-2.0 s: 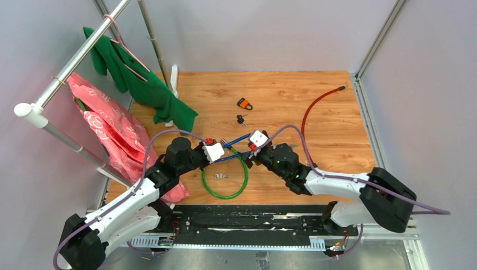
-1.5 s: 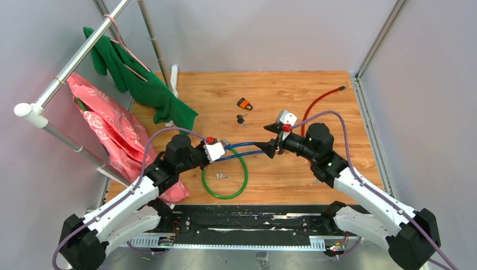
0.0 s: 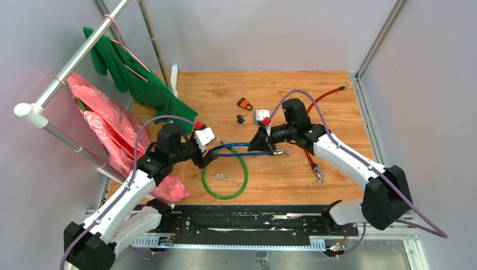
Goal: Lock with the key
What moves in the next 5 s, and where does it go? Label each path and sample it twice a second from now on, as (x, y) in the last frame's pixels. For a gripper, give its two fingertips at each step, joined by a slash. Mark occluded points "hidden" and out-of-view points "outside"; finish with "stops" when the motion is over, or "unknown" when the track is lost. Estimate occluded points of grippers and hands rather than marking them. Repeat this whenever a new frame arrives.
silver keys of the blue lock: (287, 152) (287, 152) (287, 152) hidden hidden hidden (285, 145) (282, 145) (279, 144) hidden hidden
robot's left gripper: (211, 142)/(218, 156) (207, 149)/(212, 163) (211, 148)/(214, 158) (215, 150)/(216, 153) (222, 154)/(222, 155) (223, 153)/(223, 153) (223, 155)/(223, 155) (222, 151)/(225, 157) (221, 145)/(226, 154) (227, 149)/(228, 151) (229, 148)/(229, 149)
robot's right gripper: (247, 148)/(247, 147) (250, 149)/(249, 148) (249, 148)/(249, 147) (248, 143)/(248, 141) (254, 147)/(259, 131) (271, 137)/(278, 118) (258, 138)/(259, 122) (257, 130)/(257, 130) (255, 128)/(255, 127) (253, 127)/(254, 126) (255, 124)/(255, 123)

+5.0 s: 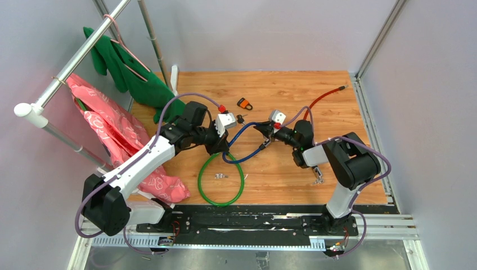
blue cable lock: (247, 142) (248, 144) (249, 147) (250, 148) (253, 149) (255, 150) (253, 150) (254, 150) (255, 151) stops
robot's left gripper: (229, 148)/(229, 149) (230, 149)/(230, 149) (231, 149)/(231, 149) (231, 148)/(231, 149) (245, 124)/(245, 138) (260, 166)/(261, 177) (268, 162)/(268, 175) (271, 167)/(271, 170) (271, 168)/(271, 169) (268, 172)/(268, 172) (267, 171)/(267, 171)
robot's right gripper: (255, 124)/(255, 123) (255, 127)/(255, 127) (260, 133)/(260, 133) (266, 143)/(266, 143) (269, 145)/(269, 144) (269, 146)/(269, 145) (270, 146)/(270, 145) (271, 147)/(272, 147) (272, 147)/(273, 147) (275, 152)/(275, 152) (273, 155)/(273, 155)

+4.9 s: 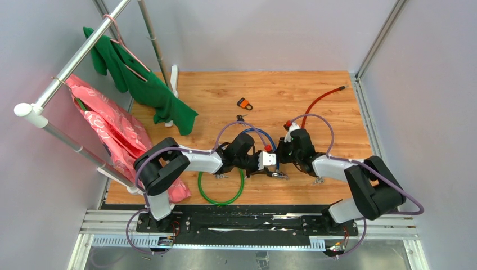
blue cable lock: (258, 153) (257, 153) (257, 152) (259, 153) (259, 151) (262, 149) (266, 147) (267, 146) (266, 144) (264, 140) (264, 140)
silver keys of the blue lock: (287, 178) (285, 175) (284, 176) hidden (282, 172) (279, 175) (275, 181) (274, 181) (276, 173) (279, 164) (277, 163)
robot's left gripper: (267, 172)/(267, 172) (266, 165)/(265, 176) (269, 166)/(269, 177) (271, 171)/(271, 175) (272, 170)/(272, 172) (265, 177)/(264, 179) (263, 176)/(263, 178) (261, 176)/(261, 178) (262, 165)/(262, 167) (262, 158)/(262, 160) (262, 159)/(262, 161)
robot's right gripper: (274, 156)/(274, 155) (273, 154)/(273, 154) (273, 155)/(274, 156) (275, 156)/(275, 156) (273, 162)/(278, 163) (273, 164)/(286, 166) (279, 157)/(287, 158) (282, 137)/(293, 137) (279, 137)/(288, 131) (272, 171)/(273, 149) (267, 166)/(266, 153)

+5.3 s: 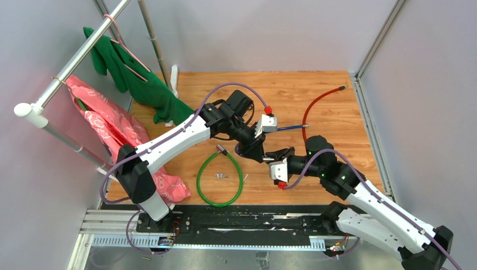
blue cable lock: (264, 139) (266, 137) (265, 136) (264, 135) (265, 131) (266, 132) (265, 135) (264, 135) (261, 142) (258, 154) (258, 159)
silver keys of the blue lock: hidden hidden hidden hidden (280, 119) (280, 122) (279, 124) (280, 119) (272, 110) (267, 118) (266, 123)
robot's left gripper: (263, 158)/(263, 160) (258, 138)/(258, 156) (248, 128)/(250, 147) (253, 137)/(254, 138) (256, 133)/(256, 133) (254, 136)/(255, 136) (255, 141)/(255, 141) (256, 139)/(256, 139) (251, 132)/(251, 132) (248, 142)/(248, 142) (250, 145)/(250, 145)
robot's right gripper: (265, 160)/(265, 155) (266, 154)/(267, 148) (266, 143)/(267, 138) (267, 139)/(269, 134) (275, 113)/(290, 103) (305, 101)/(321, 104) (290, 120)/(302, 127) (279, 121)/(290, 127) (280, 131)/(280, 131) (273, 156)/(273, 156) (273, 154)/(273, 154)

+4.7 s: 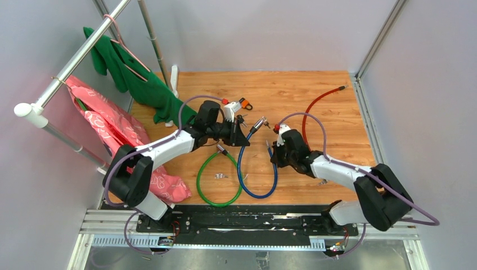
blue cable lock: (257, 159) (258, 160) (258, 160) (258, 158) (259, 159) (259, 154) (261, 147) (259, 147) (259, 147) (258, 147) (259, 151)
silver keys of the blue lock: (267, 123) (265, 123) (269, 127) (268, 122) (270, 126) (270, 122) (276, 120) (279, 126) (279, 125) stops
robot's right gripper: (272, 159)/(272, 159) (272, 152)/(272, 152) (269, 150)/(269, 150) (269, 149)/(269, 149) (270, 148)/(270, 148) (273, 143)/(273, 143) (275, 132)/(275, 132) (275, 133)/(275, 133) (275, 134)/(278, 132) (273, 133)/(273, 133) (271, 138)/(271, 138)

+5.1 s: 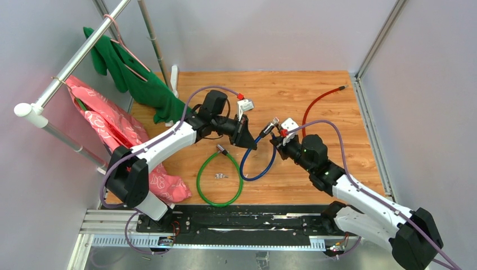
silver keys of the blue lock: (277, 122) (277, 126) (280, 130) (279, 131) (277, 135) (277, 137) hidden hidden hidden hidden hidden
robot's right gripper: (271, 139)/(272, 138) (273, 141)/(273, 141) (273, 141)/(274, 141) (272, 141)/(273, 140) (272, 146)/(280, 140) (274, 153)/(286, 139) (270, 136)/(275, 115) (267, 147)/(269, 131) (266, 143)/(267, 135) stops

